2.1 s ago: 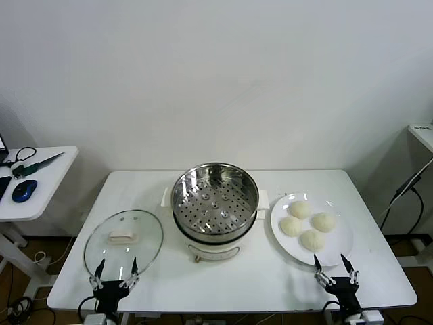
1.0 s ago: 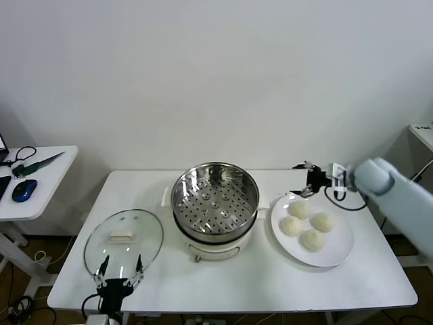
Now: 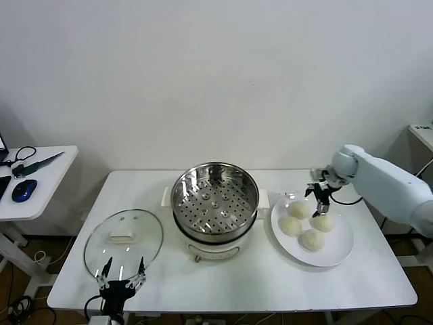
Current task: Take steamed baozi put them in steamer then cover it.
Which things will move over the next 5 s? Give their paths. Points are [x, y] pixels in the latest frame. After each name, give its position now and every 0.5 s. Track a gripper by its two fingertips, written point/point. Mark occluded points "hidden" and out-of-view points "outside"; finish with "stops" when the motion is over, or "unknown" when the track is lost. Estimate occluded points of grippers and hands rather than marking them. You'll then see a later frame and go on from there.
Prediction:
white baozi: [300, 209] [299, 209] [297, 207] [292, 183] [250, 178] [223, 177] [217, 182] [214, 184] stops
robot's right gripper: [306, 199]/[311, 219] [301, 199]/[305, 217] [300, 198]/[304, 214] [278, 164]/[288, 180] [226, 164]/[245, 174] [212, 176]/[231, 181] [208, 180]/[226, 185] [208, 174]/[232, 182] [263, 167]/[281, 186] [290, 198]/[298, 221] [294, 211]/[299, 234]

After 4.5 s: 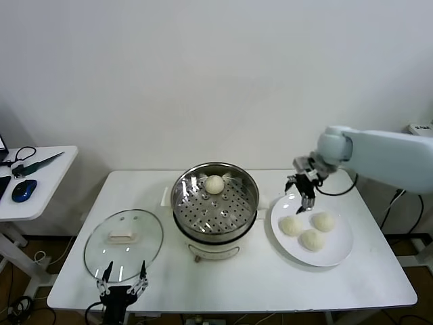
white baozi: [291, 226] [291, 226] [291, 226] [291, 221] [278, 184] [235, 173] [203, 190] [196, 199] stops
robot's right gripper: [290, 198]/[298, 221] [294, 211]/[299, 234] [294, 217]/[297, 236] [294, 212]/[297, 230] [280, 165]/[283, 184] [224, 166]/[230, 186] [200, 183]/[204, 203] [197, 191]/[200, 211] [219, 177]/[225, 201] [293, 194]/[302, 219] [315, 217]/[322, 241]

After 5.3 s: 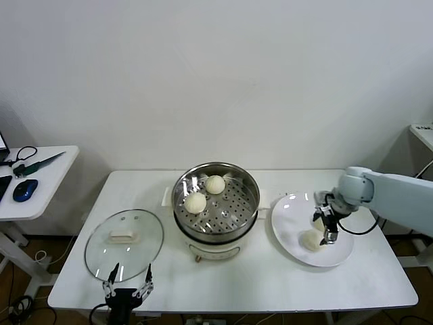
white baozi: [313, 240] [312, 239] [306, 218] [274, 184] [234, 194] [220, 218] [215, 223] stops
robot's right gripper: [316, 223]/[322, 247] [314, 230]/[318, 251] [311, 212]/[316, 229] [257, 163]/[274, 177] [217, 196]/[239, 200] [207, 221]/[228, 223] [206, 210]/[233, 215] [268, 170]/[291, 187] [320, 189]/[333, 212] [331, 206]/[338, 229] [326, 210]/[332, 232]

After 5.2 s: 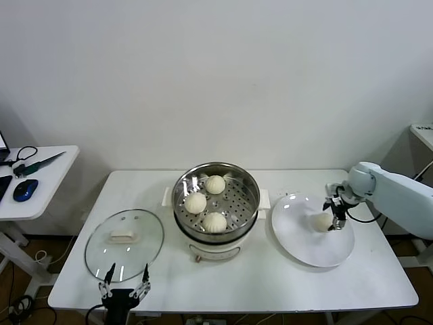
white baozi: [323, 222] [319, 210] [291, 183] [251, 176] [237, 195] [237, 200] stops
robot's left gripper: [115, 263]/[147, 263] [116, 262]/[147, 262] [116, 260]/[148, 260] [115, 258]/[147, 258] [114, 258]/[147, 258] [114, 258]/[146, 258] [115, 254]/[147, 255] [113, 246]/[145, 247] [111, 235]/[143, 237] [107, 232]/[140, 236] [102, 226]/[131, 236]
robot's right gripper: [326, 211]/[330, 231] [326, 209]/[329, 225] [291, 161]/[295, 180] [241, 170]/[246, 190] [241, 187]/[246, 206] [238, 192]/[242, 211] [241, 167]/[243, 191] [269, 117]/[255, 137] [323, 133]/[301, 145] [348, 205]/[324, 210] [343, 233]/[317, 236]

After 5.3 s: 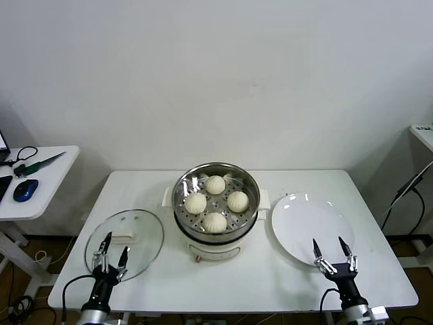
glass lid with white handle: [124, 245] [124, 245] [124, 244] [123, 243] [119, 237] [114, 220] [128, 193] [179, 189] [211, 192] [218, 197] [216, 198]
robot's left gripper: [112, 232]/[129, 245] [112, 227]/[121, 241] [114, 220]/[120, 233] [117, 221]/[120, 228] [119, 222]/[119, 224] [103, 203]/[104, 204] [115, 171]/[116, 173] [168, 163]/[169, 165] [209, 169]/[209, 171] [216, 175]/[216, 177] [211, 176]/[212, 178]
robot's right gripper: [338, 241]/[312, 243] [335, 249]/[309, 250] [334, 252]/[309, 253] [333, 253]/[307, 254] [332, 251]/[306, 253] [333, 251]/[306, 252] [331, 248]/[305, 250] [332, 245]/[306, 246] [335, 245]/[308, 246] stops

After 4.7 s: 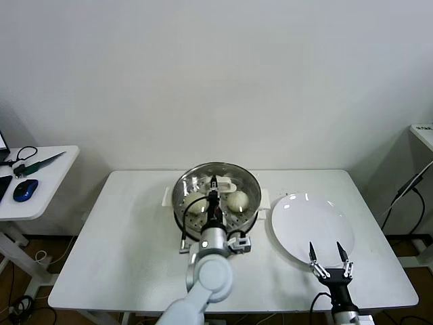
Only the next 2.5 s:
robot's left gripper: [214, 176]/[214, 177] [211, 177]/[211, 178] [211, 177]/[212, 184] [200, 173]/[210, 192] [135, 182]/[164, 195] [115, 219]/[144, 224]

